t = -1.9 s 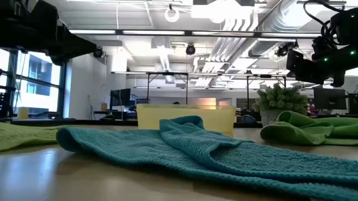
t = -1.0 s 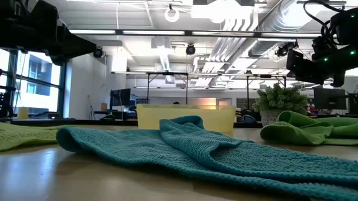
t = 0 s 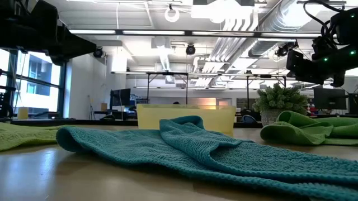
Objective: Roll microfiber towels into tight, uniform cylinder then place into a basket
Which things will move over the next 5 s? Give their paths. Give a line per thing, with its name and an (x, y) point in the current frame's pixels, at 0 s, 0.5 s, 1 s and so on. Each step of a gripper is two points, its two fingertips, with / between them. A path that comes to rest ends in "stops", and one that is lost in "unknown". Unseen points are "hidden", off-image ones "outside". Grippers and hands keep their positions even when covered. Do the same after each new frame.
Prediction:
robot's left gripper: (96, 42)/(97, 40) (96, 42)/(97, 40) (96, 41)/(97, 39) (96, 40)/(97, 37) (91, 3)/outside outside outside outside (177, 20)/(178, 15) (181, 90)/(182, 86) (165, 130)/(165, 128)
robot's right gripper: (287, 75)/(295, 78) (287, 75)/(295, 78) (287, 75)/(295, 78) (287, 75)/(295, 78) (287, 75)/(295, 78) (287, 75)/(295, 78) (287, 75)/(295, 78) (287, 75)/(294, 78) (276, 72)/(282, 78) (269, 50)/(271, 58) (270, 32)/(269, 41)

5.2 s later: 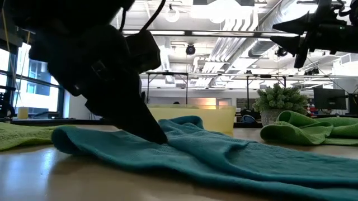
teal microfiber towel: (206, 155) (177, 164) stops
green microfiber towel: (313, 130) (313, 130) (313, 130) (313, 130) (318, 130) (341, 132) (349, 134) (346, 135) stops
yellow-green microfiber towel: (35, 135) (35, 135) (35, 135) (35, 135) (35, 135) (35, 135) (35, 135) (33, 133) (29, 132) stops
robot's left gripper: (159, 139)/(158, 137) (163, 118)/(159, 115) (221, 29)/(221, 20) (180, 58)/(179, 50) (166, 60)/(163, 50) (148, 66)/(144, 55) (77, 119)/(73, 117) outside outside outside (60, 64)/(57, 62)
robot's right gripper: (272, 27)/(270, 37) (274, 21)/(270, 32) (264, 14)/(260, 24) (274, 65)/(269, 77) (312, 128)/(305, 135) outside outside outside (333, 71)/(309, 86) (303, 74)/(290, 89) (267, 96)/(262, 108)

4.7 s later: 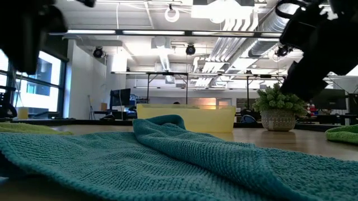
teal microfiber towel: (177, 164) (177, 164) (179, 164) (191, 161) (219, 154) (229, 151) (215, 153) (199, 158) (183, 164) (180, 165) (180, 165)
robot's left gripper: (33, 63)/(27, 61) (55, 63)/(51, 61) (30, 56)/(22, 53) (40, 54)/(33, 51) (134, 17)/(130, 9) (145, 135)/(143, 139) (54, 170)/(36, 176) (82, 84)/(71, 77) (111, 7)/outside stops
robot's right gripper: (292, 76)/(281, 90) (247, 110)/(246, 120) (238, 146)/(236, 151) (274, 161)/(265, 155) (283, 153)/(273, 145) (290, 153)/(279, 145) (301, 142)/(290, 132) (286, 121)/(278, 114) (280, 125)/(276, 124) (273, 133)/(272, 131) (279, 144)/(278, 141)

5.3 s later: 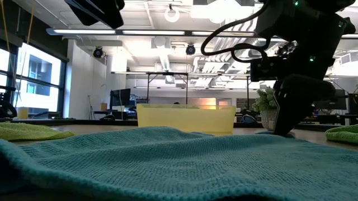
teal microfiber towel: (180, 165) (196, 155) (215, 130) (224, 114) (224, 112) (224, 109) (235, 107) (233, 107) (234, 108) (236, 109) (232, 109)
robot's left gripper: (120, 8)/outside (170, 36)/(172, 32) (211, 11)/(213, 8) outside outside outside outside outside outside outside outside
robot's right gripper: (281, 143)/(280, 142) (262, 95)/(262, 95) (248, 27)/(248, 27) outside outside outside outside outside outside outside outside

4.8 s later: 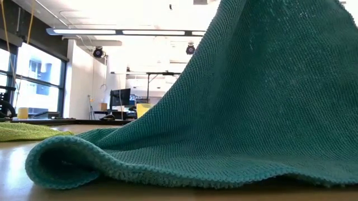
teal microfiber towel: (236, 109) (227, 108) (190, 112) (216, 99) (241, 86) (246, 92) (252, 95) (202, 88) (183, 78) (185, 71) (182, 75)
robot's left gripper: outside outside outside outside outside (174, 66)/(167, 61) (174, 70)/(173, 69) (133, 45)/(133, 45) (142, 0)/(142, 0) (145, 11)/(145, 11) (110, 16)/(110, 16)
robot's right gripper: outside outside outside outside outside outside outside outside (241, 4)/(241, 4) (234, 17)/(234, 17) (273, 33)/(273, 33)

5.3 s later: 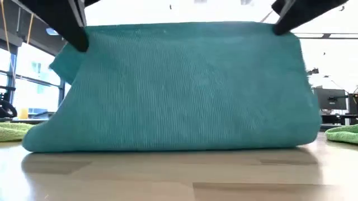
teal microfiber towel: (177, 88) (173, 87) (179, 76) (175, 98) (175, 109) (163, 110) (157, 114) (160, 126) (159, 129) stops
robot's left gripper: (90, 39)/(90, 39) (123, 35)/(123, 35) (137, 12)/(137, 12) (86, 62)/(86, 62) (81, 78)/(81, 78) (19, 32)/(19, 32) (69, 91)/(69, 91) (89, 108)/(89, 108) (100, 110)/(100, 110) (101, 107)/(101, 107) (107, 107)/(107, 107)
robot's right gripper: (271, 33)/(271, 33) (226, 37)/(226, 37) (227, 15)/(227, 15) (271, 66)/(271, 66) (263, 88)/(263, 88) (276, 71)/(276, 71) (256, 88)/(256, 88) (234, 114)/(234, 114) (232, 118)/(232, 118) (225, 114)/(225, 114) (224, 114)/(224, 114)

